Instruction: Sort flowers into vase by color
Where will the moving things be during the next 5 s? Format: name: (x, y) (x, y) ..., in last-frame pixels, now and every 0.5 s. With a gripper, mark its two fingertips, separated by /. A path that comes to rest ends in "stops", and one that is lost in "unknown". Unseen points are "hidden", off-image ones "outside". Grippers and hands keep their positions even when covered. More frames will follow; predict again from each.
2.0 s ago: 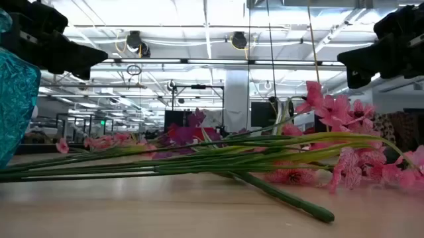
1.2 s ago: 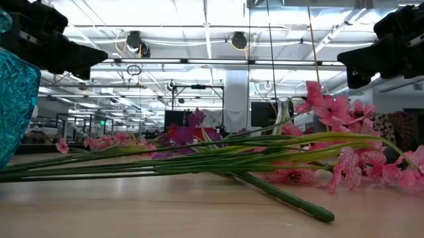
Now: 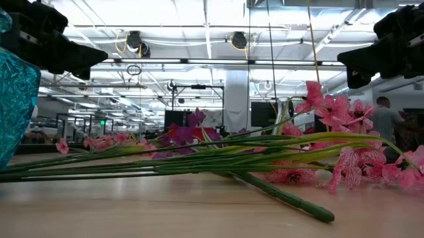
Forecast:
robot's left gripper: (105, 57)/(103, 56) (105, 57)/(103, 56) (105, 57)/(103, 56) (105, 57)/(103, 56) (105, 57)/(103, 55) (105, 56)/(103, 55) (105, 56)/(103, 55) (105, 57)/(103, 55) (88, 10)/(85, 7) outside outside
robot's right gripper: (339, 59)/(339, 59) (339, 59)/(339, 59) (339, 59)/(339, 59) (339, 58)/(339, 58) (340, 31)/(340, 31) outside outside outside (281, 15)/(281, 15) (285, 49)/(285, 49) (294, 80)/(294, 80)

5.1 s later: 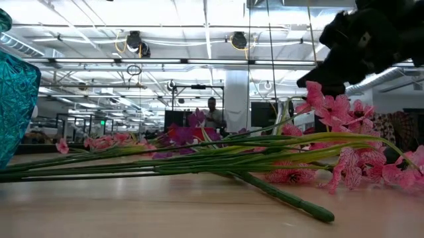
single flower with pale green stem: hidden hidden hidden hidden hidden hidden hidden hidden (418, 143) (350, 122) (266, 94)
robot's left gripper: outside (137, 7)/(135, 4) (143, 36)/(142, 34) (152, 53)/(152, 52) (163, 74)/(163, 73) (172, 70)/(172, 69) (171, 70)/(171, 69) (171, 70)/(171, 68) (171, 70)/(171, 69) (171, 69)/(170, 68) (160, 78)/(160, 77)
robot's right gripper: (297, 85)/(297, 85) (298, 78)/(298, 78) (297, 72)/(297, 72) (339, 77)/(339, 77) outside outside outside outside outside (408, 43)/(408, 43) (236, 8)/(236, 8)

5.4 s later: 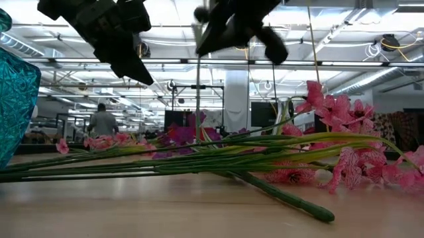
large pink flower bunch: (265, 152) (265, 152) (267, 152) (267, 152) (267, 152) (266, 152) (266, 150) (274, 121) (272, 54) (191, 24) (164, 14)
single flower with pale green stem: (198, 73) (174, 111) (178, 155) (176, 157) stops
purple flower bunch: (220, 159) (220, 159) (220, 159) (220, 159) (220, 159) (220, 159) (221, 159) (228, 159) stops
robot's left gripper: (149, 82)/(149, 81) (148, 84)/(148, 83) (144, 79)/(143, 78) (167, 56)/(165, 54) (195, 72)/(187, 59) (219, 119)/(202, 107) (224, 156)/(215, 159) (257, 126)/(258, 125) (281, 13)/(281, 11) outside outside
robot's right gripper: (198, 56)/(198, 56) (176, 97)/(176, 97) (181, 109)/(188, 113) (204, 45)/(216, 55) (287, 2)/(295, 14) (309, 2)/(315, 14) (307, 1)/(313, 12) (307, 1)/(313, 12) outside outside outside

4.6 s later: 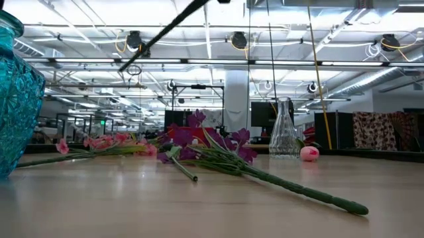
large pink flower bunch: (178, 21) (161, 12) (151, 10) (157, 13) (153, 13) (151, 16) (167, 22) (218, 25) (316, 39) (346, 63) (335, 112)
robot's left gripper: outside outside outside outside outside outside outside outside (172, 38)/(170, 29) (166, 44)/(163, 38) (161, 63)/(159, 58)
robot's right gripper: outside outside outside outside outside outside outside outside outside (338, 71)/(338, 71) (341, 132)/(343, 132)

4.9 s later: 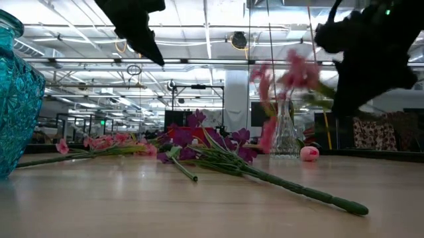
large pink flower bunch: (335, 108) (335, 139) stops
robot's left gripper: (161, 63)/(158, 58) (161, 63)/(158, 58) (161, 63)/(159, 57) (162, 63)/(159, 57) (163, 60)/(160, 54) (168, 56)/(165, 49) (169, 55)/(166, 48) (169, 53)/(166, 46) stops
robot's right gripper: (337, 120)/(339, 121) (358, 158)/(364, 155) (337, 101)/(334, 96) (309, 118)/(300, 109) (315, 144)/(307, 134) (316, 159)/(307, 152) (315, 163)/(311, 160) (320, 164)/(319, 164) (337, 159)/(337, 159) (317, 150)/(311, 147) (318, 162)/(312, 160)

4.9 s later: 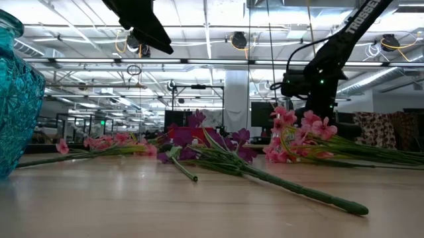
large pink flower bunch: (335, 141) (337, 146) (338, 145) (335, 145) (335, 145) (335, 145) (335, 145) (334, 153) stops
single pink tulip: (306, 151) (301, 149) (299, 134) (289, 36) (307, 22) (335, 20) (333, 93) (328, 141) stops
robot's left gripper: (170, 51)/(167, 43) (170, 51)/(167, 43) (174, 48)/(171, 40) (180, 42)/(178, 32) (182, 53)/(180, 45) (181, 58)/(177, 49) (174, 45)/(163, 32) (169, 47)/(156, 35) (153, 83)/(152, 82) (115, 110)/(128, 110) (100, 126)/(117, 126)
robot's right gripper: (318, 161)/(310, 158) (320, 154)/(320, 154) (319, 127)/(319, 127) (292, 49)/(292, 49) (297, 17)/(297, 17) (337, 30)/(337, 30) (362, 117)/(362, 117) (368, 140)/(375, 140) (318, 44)/(327, 46) (286, 35)/(296, 36) (275, 34)/(284, 34)

